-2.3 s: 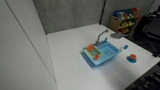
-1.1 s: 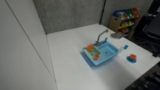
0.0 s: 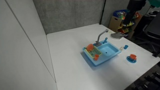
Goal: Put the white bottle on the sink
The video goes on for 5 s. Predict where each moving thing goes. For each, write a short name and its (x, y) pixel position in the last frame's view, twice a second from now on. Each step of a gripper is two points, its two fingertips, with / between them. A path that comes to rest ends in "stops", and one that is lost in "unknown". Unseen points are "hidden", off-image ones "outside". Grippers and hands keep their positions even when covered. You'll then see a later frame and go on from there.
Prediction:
gripper: (128, 25)/(124, 29) (122, 31)/(117, 34) (123, 34)/(117, 36) (126, 34)/(120, 36) (129, 36)/(122, 37) (129, 36)/(122, 37) (132, 39)/(125, 39) (132, 41)/(124, 42) (130, 44)/(122, 43) (129, 44)/(121, 43) (127, 45)/(120, 43)

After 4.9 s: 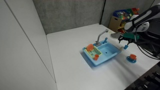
white bottle: (121, 50) (121, 50) (121, 50) (121, 50) (122, 50) (121, 48) (120, 45) (120, 40) (120, 39) stops
gripper: (127, 45)/(120, 43) (127, 47)/(119, 45) (127, 48)/(119, 46) (127, 50)/(119, 48) (125, 50)/(121, 49) (123, 49)/(121, 48) (122, 44)/(120, 43) (123, 39)/(120, 38) (122, 37)/(119, 37) (120, 37)/(118, 37) (121, 37)/(118, 37)

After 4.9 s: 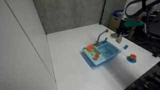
white bottle: (119, 39) (116, 40) (111, 41) (108, 44) (108, 48) (107, 51) (106, 52) (105, 53) (105, 54) stops
gripper: (121, 37)/(118, 37) (119, 37)/(116, 37) (112, 38)/(110, 38) (110, 41)/(108, 42) (110, 46)/(108, 46) (109, 48)/(106, 49) (107, 49)/(105, 50) (107, 51)/(104, 51) (106, 51)/(104, 52) stops

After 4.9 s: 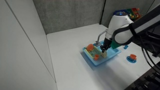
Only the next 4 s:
gripper: (105, 51)/(103, 52) (106, 51)/(102, 52) (108, 49)/(101, 51) (108, 44)/(101, 46) (114, 39)/(107, 41) (123, 36)/(115, 39) (134, 31)/(126, 33) (147, 22)/(139, 24) (153, 18)/(145, 19)

